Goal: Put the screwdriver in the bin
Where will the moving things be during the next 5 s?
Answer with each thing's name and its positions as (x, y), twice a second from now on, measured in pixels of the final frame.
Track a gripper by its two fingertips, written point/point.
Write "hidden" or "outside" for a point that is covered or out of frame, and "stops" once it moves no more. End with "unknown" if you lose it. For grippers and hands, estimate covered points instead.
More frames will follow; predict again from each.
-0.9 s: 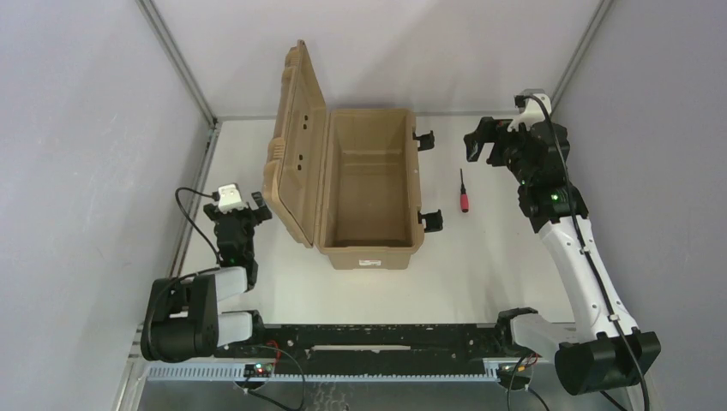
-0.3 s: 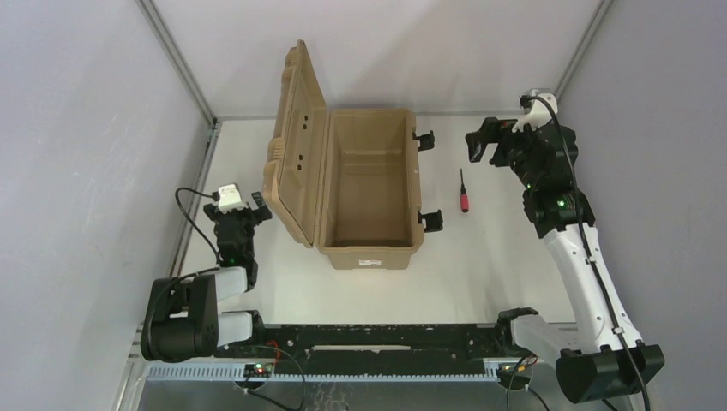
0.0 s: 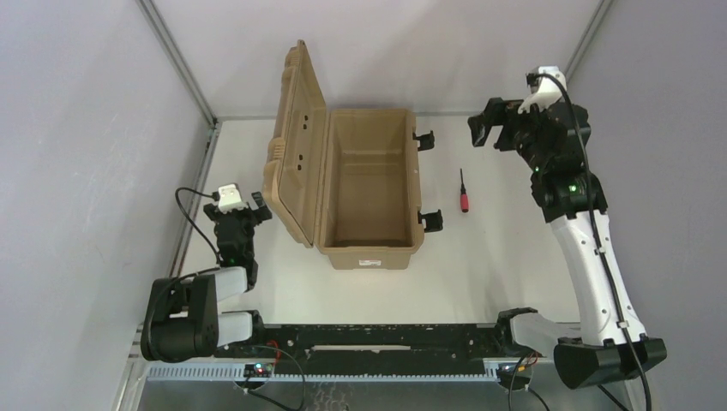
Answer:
red-handled screwdriver: (463, 191) (463, 191) (463, 191) (463, 191) (463, 191) (463, 191) (462, 190) (461, 179) (455, 158) (450, 142) (416, 144)
right gripper: (477, 144)/(501, 149) (474, 116)/(503, 119) (459, 140)/(495, 142) (452, 176)/(484, 177) (452, 191)/(476, 192) (456, 196)/(471, 196) (458, 198)/(467, 198) (456, 188)/(464, 189) (449, 166)/(457, 170) (444, 150)/(451, 154) (410, 153)/(419, 157)

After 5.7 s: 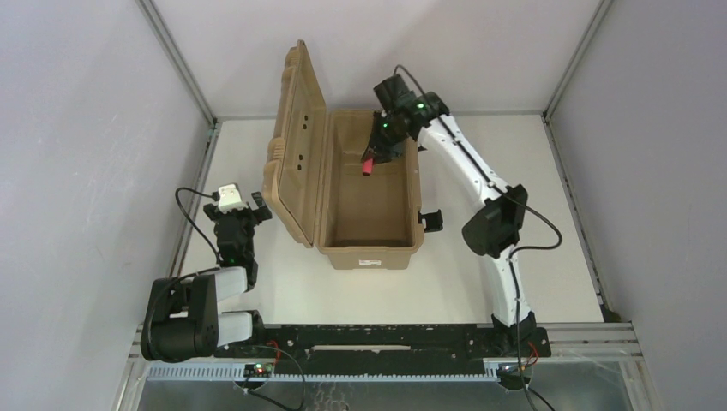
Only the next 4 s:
red-handled screwdriver: (370, 148) (374, 179) (377, 192) (378, 195) (379, 196) (381, 196) (387, 195) stops
right gripper: (365, 158)/(375, 161) (367, 189)/(379, 190) (370, 201)/(382, 201) (370, 205)/(383, 205) (362, 196)/(386, 197) (360, 159)/(394, 162) (391, 135)/(425, 141) (434, 155)/(462, 162) (471, 177)/(495, 184)

